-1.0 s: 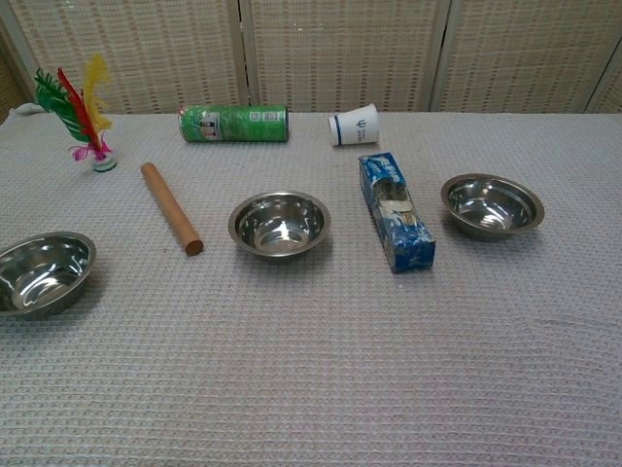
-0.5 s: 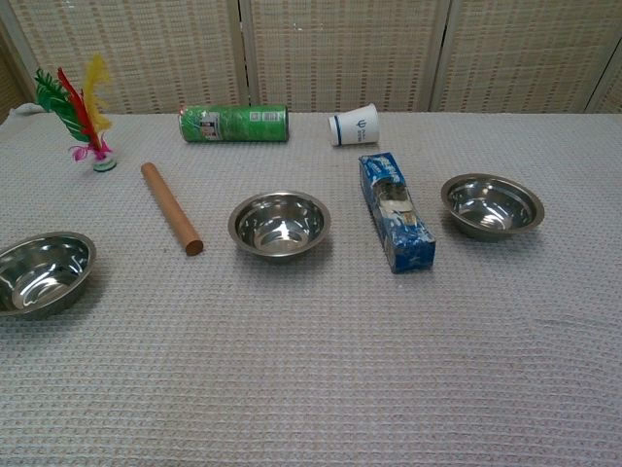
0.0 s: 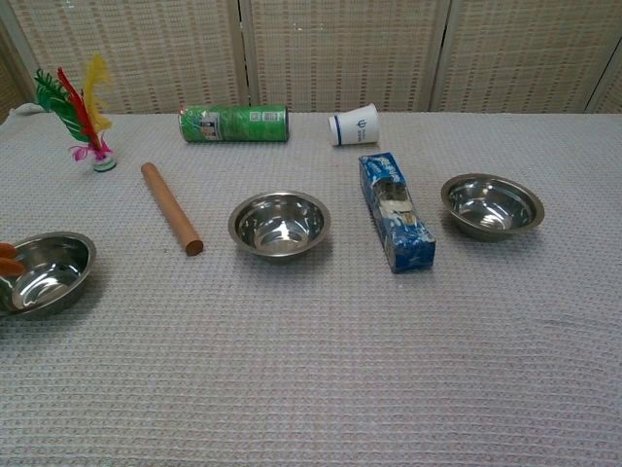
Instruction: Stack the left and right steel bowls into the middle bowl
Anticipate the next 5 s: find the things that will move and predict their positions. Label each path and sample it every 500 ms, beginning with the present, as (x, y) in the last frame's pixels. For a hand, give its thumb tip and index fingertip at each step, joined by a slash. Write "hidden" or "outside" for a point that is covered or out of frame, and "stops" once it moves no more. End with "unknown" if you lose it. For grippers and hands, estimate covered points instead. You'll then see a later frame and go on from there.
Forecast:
steel bowl: (36, 275) (49, 272) (128, 212) (223, 193) (269, 216) (275, 225) stops
steel bowl: (492, 206) (492, 206) (492, 206) (492, 206) (492, 206) (492, 206) (492, 206) (486, 201) (464, 181) (393, 150) (278, 184)
left robot hand: (0, 321)/(23, 270) (8, 306)/(12, 295) (87, 227)/(93, 220) (188, 199)/(193, 191) (235, 228)/(241, 219) (245, 251)/(283, 176) (100, 263)/(139, 177) (16, 253)/(53, 162) (4, 240)/(37, 148) (0, 232)/(19, 139) outside
right robot hand: outside outside outside outside outside outside (592, 239)/(533, 143) (511, 241)/(477, 187) (473, 216)/(473, 199) (404, 187)/(402, 168) (297, 215)/(284, 189)

